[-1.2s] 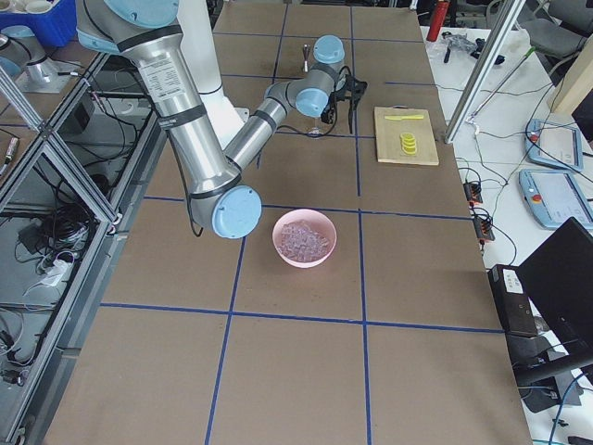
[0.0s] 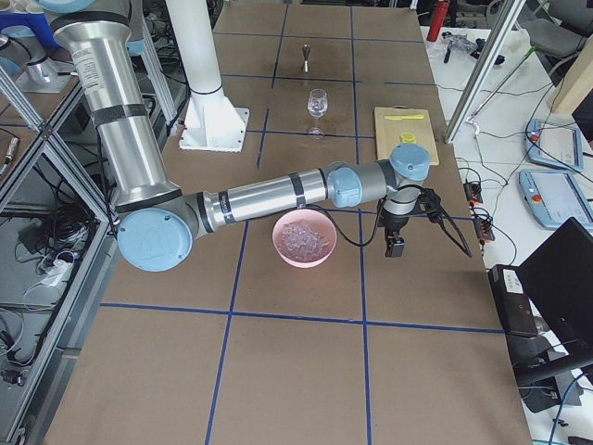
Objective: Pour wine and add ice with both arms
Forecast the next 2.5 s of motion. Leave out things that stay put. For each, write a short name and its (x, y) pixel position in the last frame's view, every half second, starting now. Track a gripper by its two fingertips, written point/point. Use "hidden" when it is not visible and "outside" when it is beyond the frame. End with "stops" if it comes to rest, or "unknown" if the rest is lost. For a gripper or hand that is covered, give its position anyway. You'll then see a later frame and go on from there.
robot's right gripper: (381, 228)/(388, 255) (379, 229)/(386, 257) (368, 220)/(376, 248) (364, 218)/(372, 245) stops

